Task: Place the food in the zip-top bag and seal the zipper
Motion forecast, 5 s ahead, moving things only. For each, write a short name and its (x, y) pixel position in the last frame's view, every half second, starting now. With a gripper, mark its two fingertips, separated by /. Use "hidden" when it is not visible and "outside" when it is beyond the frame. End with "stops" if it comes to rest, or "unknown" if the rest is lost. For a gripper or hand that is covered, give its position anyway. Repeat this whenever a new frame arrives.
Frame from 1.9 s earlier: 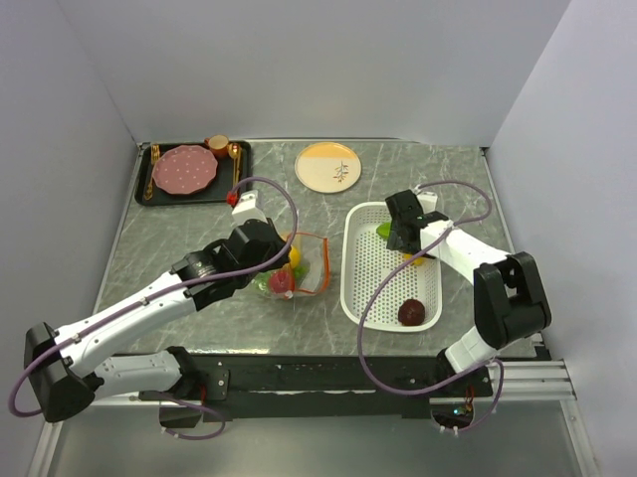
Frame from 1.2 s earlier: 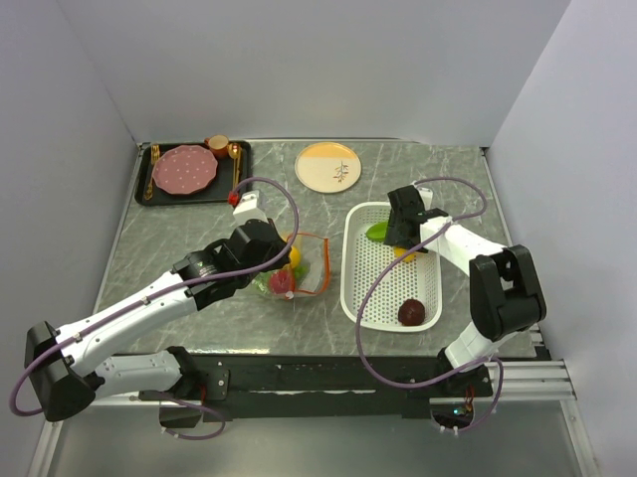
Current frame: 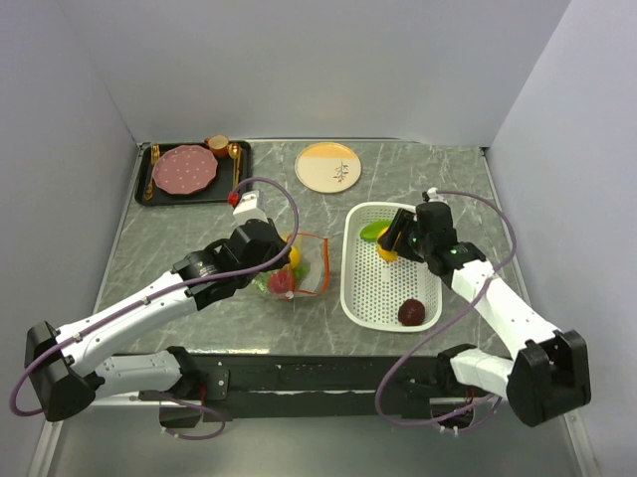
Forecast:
large yellow fruit: (388, 245) (340, 252) (311, 264) (287, 259) stops
small round yellow fruit: (289, 256) (289, 256) (287, 256) (277, 249) (254, 281) stops
robot's right gripper: (380, 240)/(399, 247) (334, 252)/(350, 253) (303, 266)/(319, 268) (277, 257)/(296, 258) (320, 241)/(345, 244) (365, 236)/(393, 247) (362, 224)/(389, 237) (364, 228)/(388, 239) (369, 236)/(382, 241) (369, 224)/(395, 233) (372, 227)/(389, 231)

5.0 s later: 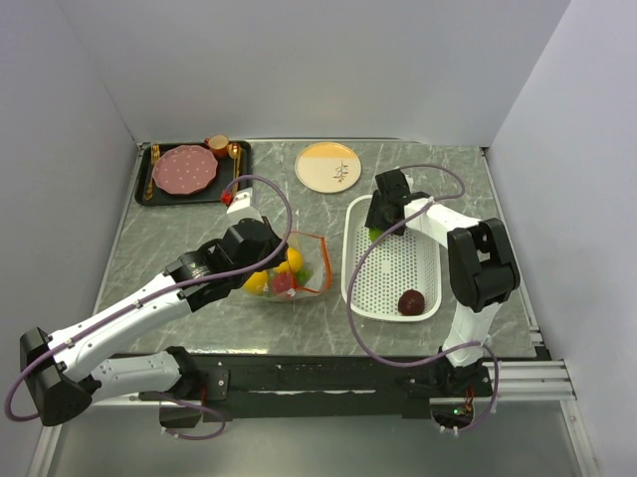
large yellow fruit: (288, 259) (288, 260) (289, 261) (289, 262) (286, 262) (281, 258) (277, 256) (272, 260) stops
green star fruit: (377, 229) (377, 228) (370, 235) (334, 259) (306, 262) (299, 263) (298, 270) (294, 273) stops
dark maroon round fruit: (411, 303) (411, 303) (411, 303) (411, 303) (411, 303) (411, 303) (411, 303) (411, 303) (411, 303) (405, 298) (389, 279)
robot's left gripper: (286, 244)/(286, 244) (286, 244)/(286, 244) (290, 246)/(290, 246) (294, 246)/(294, 246) (291, 246)/(291, 246) (284, 243)/(284, 243) (264, 240)/(264, 240) (278, 245)/(278, 245) stops
robot's right gripper: (371, 227)/(389, 231) (374, 229)/(388, 233) (364, 234)/(377, 238) (327, 262)/(340, 262) (298, 261)/(310, 260) (285, 261)/(301, 259) (315, 243)/(341, 241) (386, 266)/(416, 277) (399, 284)/(429, 299) (392, 291)/(418, 304) (381, 273)/(402, 281)

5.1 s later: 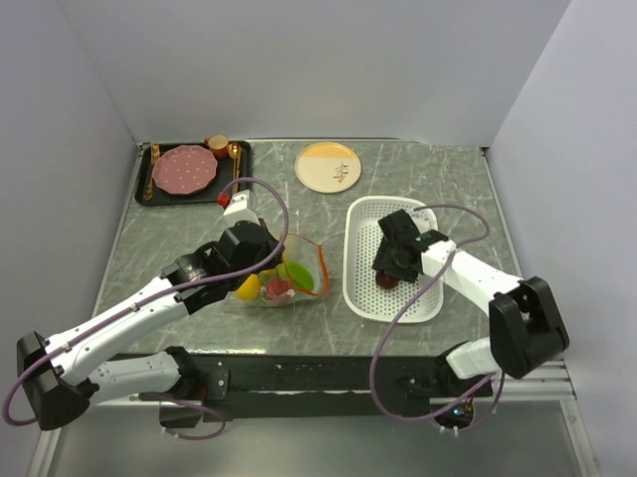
dark maroon round fruit: (387, 276) (378, 265) (377, 265) (376, 265) (379, 265) (376, 266) (369, 256) (358, 253) (335, 267) (318, 266) (299, 263)
robot's right gripper: (380, 269)/(400, 277) (367, 259)/(392, 264) (363, 255)/(391, 260) (366, 259)/(389, 263) (368, 262)/(392, 266) (367, 263)/(388, 267) (361, 251)/(380, 256) (349, 248)/(364, 254) (329, 264)/(343, 266) (310, 267)/(326, 266) (287, 263)/(303, 261)

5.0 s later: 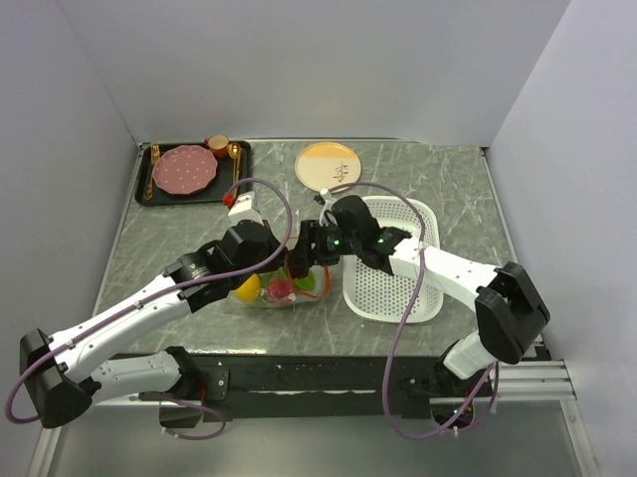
clear zip-top bag with orange zipper: (283, 272) (282, 274) (282, 274) (281, 274) (281, 274) (282, 271) (284, 264) (286, 268) (294, 269) (300, 268) (302, 264)
large yellow fruit: hidden hidden hidden hidden hidden hidden (262, 246) hidden hidden hidden (279, 250)
green star fruit: (301, 273) (300, 272) (298, 270) (298, 270) (297, 270) (295, 266) (294, 254) (301, 251) (309, 254) (316, 256) (319, 253)
dark maroon round fruit: (299, 263) (298, 272) (305, 283) (304, 283) (302, 283) (300, 281) (293, 279) (287, 284) (291, 286) (296, 288) (300, 286)
small round yellow fruit: (247, 287) (248, 289) (249, 289) (248, 289) (247, 289) (249, 288) (258, 285) (264, 285) (268, 285) (273, 284) (278, 280)
red fruit: (280, 290) (280, 290) (281, 290) (280, 290) (279, 289) (279, 286) (286, 278) (302, 276) (307, 277) (311, 278) (312, 276)
round green fruit: (262, 281) (265, 280) (266, 280) (265, 280) (264, 280) (264, 280) hidden hidden hidden hidden (270, 266)
robot's left gripper: (286, 249)/(286, 249) (284, 248)/(284, 248) (283, 248)/(283, 248) (282, 248)/(282, 248) (277, 247)/(277, 247) (276, 247)/(276, 247) (273, 257)/(273, 257) (299, 247)/(299, 247) (308, 254)/(318, 253) (294, 256)/(316, 252) (296, 317)/(309, 301)
robot's right gripper: (286, 264)/(302, 262) (280, 270)/(298, 268) (296, 264)/(320, 262) (322, 265)/(338, 265) (322, 275)/(332, 276) (322, 282)/(322, 282) (310, 245)/(310, 245) (311, 253)/(311, 253) (330, 260)/(330, 260) (342, 258)/(342, 258) (342, 256)/(342, 256)

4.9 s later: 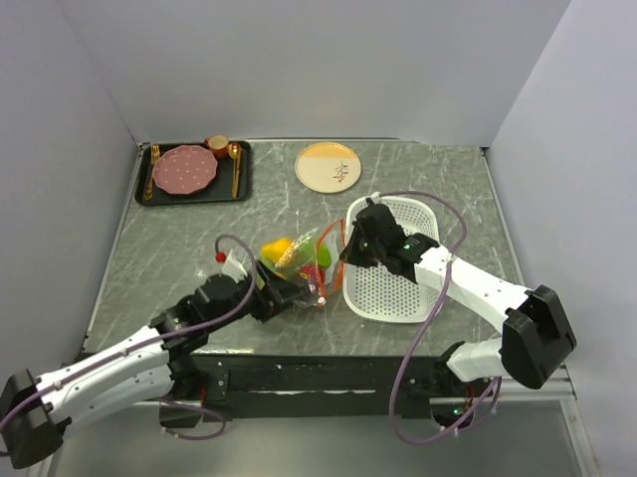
large yellow fruit: (278, 250) (283, 249) (288, 248) stops
robot's left gripper: (292, 301)/(305, 288) (306, 311)/(316, 293) (307, 306)/(313, 288) (305, 304)/(309, 288) (310, 307)/(314, 291) (306, 295)/(306, 289) (303, 288)/(303, 288) (308, 284)/(308, 284) (314, 289)/(314, 289) stops
robot's right gripper: (342, 256)/(342, 256) (342, 252)/(342, 252) (342, 253)/(342, 253) (342, 253)/(342, 253) (342, 253)/(342, 253) (342, 253)/(342, 253) (340, 251)/(351, 253) (338, 259)/(353, 265) (316, 289)/(326, 293) (317, 295)/(326, 301) (319, 295)/(326, 300)

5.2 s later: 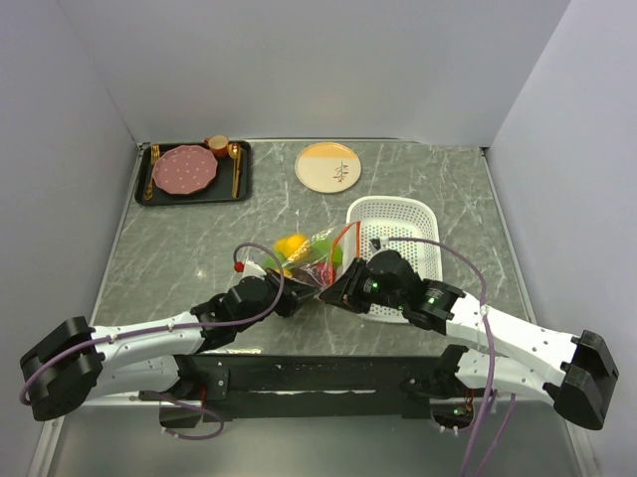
dark maroon round fruit: (306, 276) (306, 276) (306, 276) (305, 276) (304, 276) (301, 278) (300, 278) (298, 279) (297, 279) (294, 276) (291, 273)
robot's left gripper: (318, 289)/(318, 289) (318, 289)/(318, 289) (320, 294)/(324, 284) (324, 288)/(324, 287) (317, 291)/(317, 291) (316, 292)/(316, 292) (309, 290)/(309, 290) (302, 290)/(302, 290) (298, 290)/(298, 290) (290, 289)/(290, 289) (284, 286)/(284, 286)
robot's right gripper: (321, 295)/(325, 298) (323, 294)/(325, 295) (324, 290)/(325, 291) (325, 290)/(326, 291) (327, 287)/(328, 288) (329, 285)/(330, 286) (335, 277)/(337, 278) (338, 273)/(340, 273) (344, 268)/(345, 269) (350, 254)/(351, 255) (348, 239)/(349, 240)

